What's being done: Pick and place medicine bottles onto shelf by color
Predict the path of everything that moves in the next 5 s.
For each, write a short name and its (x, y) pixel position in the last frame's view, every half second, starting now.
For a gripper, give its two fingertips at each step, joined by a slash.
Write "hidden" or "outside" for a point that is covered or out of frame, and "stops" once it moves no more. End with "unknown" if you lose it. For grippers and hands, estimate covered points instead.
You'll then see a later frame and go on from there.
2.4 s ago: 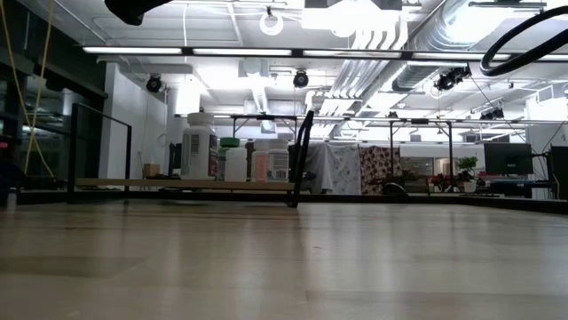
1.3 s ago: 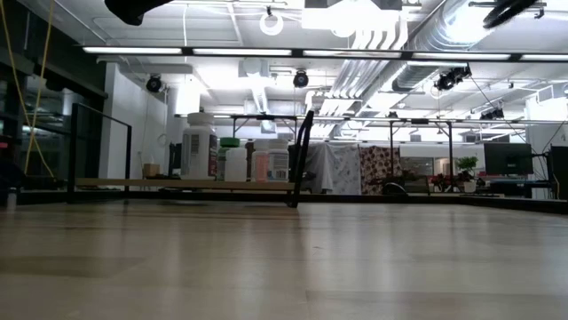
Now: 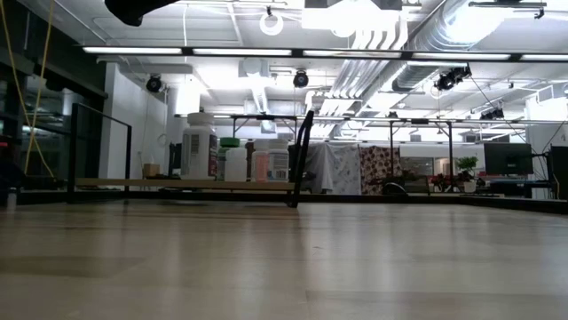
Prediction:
amber pill bottle: hidden hidden hidden hidden (548, 87) (485, 70) (382, 40) (294, 19) (271, 31) (263, 21) (260, 22)
robot's left gripper: outside outside outside outside outside outside (209, 5)/outside (256, 57)/(262, 12) (268, 54)/(268, 9) (272, 57)/(276, 11) (285, 59)/(293, 22)
robot's right gripper: outside outside outside outside outside (439, 103)/(430, 106) (304, 10)/(305, 30) outside/(288, 11) (260, 1)/(262, 24) outside/(252, 16) outside/(251, 12)

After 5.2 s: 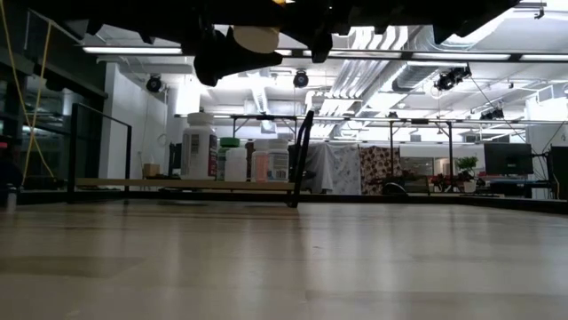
amber pill bottle: (260, 21) (259, 21) (260, 24) (262, 28) (261, 30) (250, 36) (240, 43) (240, 44) (242, 43) stops
robot's left gripper: (283, 59)/(293, 26) (283, 53)/(295, 18) (285, 49)/(293, 22) (285, 47)/(292, 27) (285, 48)/(291, 30) (262, 72)/(264, 57) (248, 78)/(244, 68) (255, 75)/(250, 65) (257, 74)/(253, 63) (261, 70)/(257, 59) (263, 69)/(259, 58)
robot's right gripper: outside/(251, 11) outside/(251, 9) outside/(251, 10) outside/(254, 21) outside/(259, 15) (282, 1)/(282, 31) (279, 31)/(280, 54) (265, 30)/(272, 51) (252, 15)/(260, 40) (252, 14)/(259, 39) (253, 16)/(258, 34)

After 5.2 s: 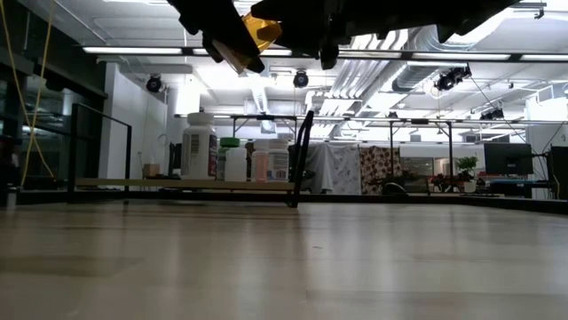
amber pill bottle: (247, 41) (245, 35) (250, 56) (260, 63) hidden hidden hidden hidden hidden hidden hidden
robot's left gripper: (262, 69)/(258, 58) (251, 57)/(241, 38) (233, 48)/(220, 31) (235, 12)/outside outside outside outside outside outside outside outside
robot's right gripper: (253, 17)/(258, 35) (253, 16)/(258, 33) (257, 35)/(262, 49) (271, 52)/(274, 63) outside outside outside outside outside outside outside

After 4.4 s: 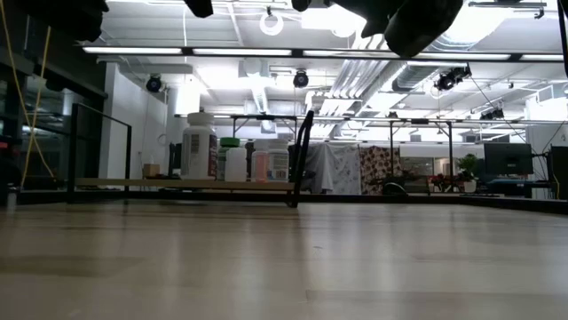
amber pill bottle: hidden hidden hidden hidden (182, 69) (156, 112) (157, 134) (158, 155) (159, 160) stops
robot's left gripper: outside outside outside outside (177, 70)/(190, 67) (146, 121)/(162, 121) (155, 140)/(172, 142) (154, 155)/(172, 156) (150, 158)/(172, 161) (162, 148)/(184, 151) (152, 110)/(173, 109)
robot's right gripper: outside outside outside outside (283, 31)/(296, 32) (284, 33)/(297, 34) stops

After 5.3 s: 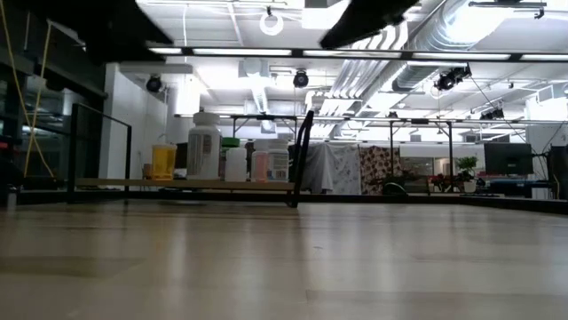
robot's left gripper: (167, 63)/(175, 49) outside outside (20, 90)/outside (11, 124)/outside (15, 124)/outside (65, 123)/(17, 127) outside outside outside (43, 157)/(63, 157)
robot's right gripper: (319, 47)/(325, 48) (349, 25)/(352, 46) (328, 65)/(335, 70) (331, 75)/(338, 79) (327, 76)/(335, 79) stops

